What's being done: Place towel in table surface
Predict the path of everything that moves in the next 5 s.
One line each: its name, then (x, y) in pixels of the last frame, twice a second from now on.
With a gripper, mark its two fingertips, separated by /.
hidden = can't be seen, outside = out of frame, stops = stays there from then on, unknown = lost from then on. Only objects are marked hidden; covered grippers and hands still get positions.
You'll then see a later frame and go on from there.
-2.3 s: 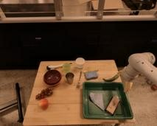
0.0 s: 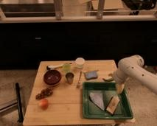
robot's right gripper: (117, 91)/(109, 75) (113, 94)/(104, 78) (111, 98)/(102, 82) (111, 101)/(102, 86) (110, 103)/(101, 87) (107, 105)/(97, 89) (104, 107)/(94, 91) (102, 107)/(92, 92) stops

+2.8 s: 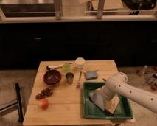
robot's right gripper: (106, 106)/(96, 91) (103, 107)/(93, 92) (101, 106)/(91, 91) (101, 106)/(92, 91) (100, 107)/(91, 92) stops

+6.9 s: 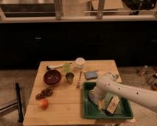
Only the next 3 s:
gray folded towel: (98, 100) (97, 100) (97, 100) (96, 99) (95, 98) (94, 97) (93, 96)
robot's right gripper: (98, 107)/(90, 92) (97, 106)/(90, 93) (95, 102)/(93, 98) (93, 100)/(92, 99) (93, 99)/(92, 98) (92, 98)/(91, 97) (90, 98)/(89, 97)

